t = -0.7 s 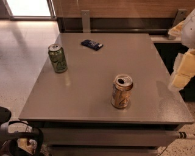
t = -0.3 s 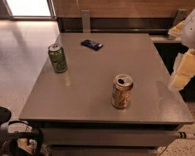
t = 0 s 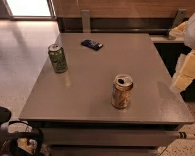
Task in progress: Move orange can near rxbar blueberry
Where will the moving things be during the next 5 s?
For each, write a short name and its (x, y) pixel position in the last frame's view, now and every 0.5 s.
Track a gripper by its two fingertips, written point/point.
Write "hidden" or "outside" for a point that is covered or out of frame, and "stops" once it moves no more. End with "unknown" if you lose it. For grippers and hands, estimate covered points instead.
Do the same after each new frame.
robot gripper: (170, 33)/(172, 90) (171, 44)/(173, 100) (159, 49)/(161, 104) (140, 50)/(143, 106) (126, 53)/(131, 109) (127, 53)/(132, 108) (127, 56)/(132, 108) (125, 60)/(131, 111) (123, 69)/(125, 105) (121, 76)/(119, 97) (120, 76)/(118, 96)

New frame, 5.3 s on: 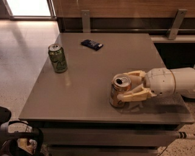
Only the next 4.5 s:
orange can: (120, 91) (127, 75) (135, 55) (134, 42) (126, 35) (120, 37) (114, 38) (110, 38) stops
robot gripper: (120, 76)/(118, 97) (127, 62)/(124, 79) (135, 44)/(132, 57) (133, 33)/(130, 43) (126, 27)/(122, 36) (119, 29)/(115, 37) (114, 31)/(110, 38) (110, 32)/(106, 39) (110, 32)/(105, 39) (109, 31)/(104, 40)

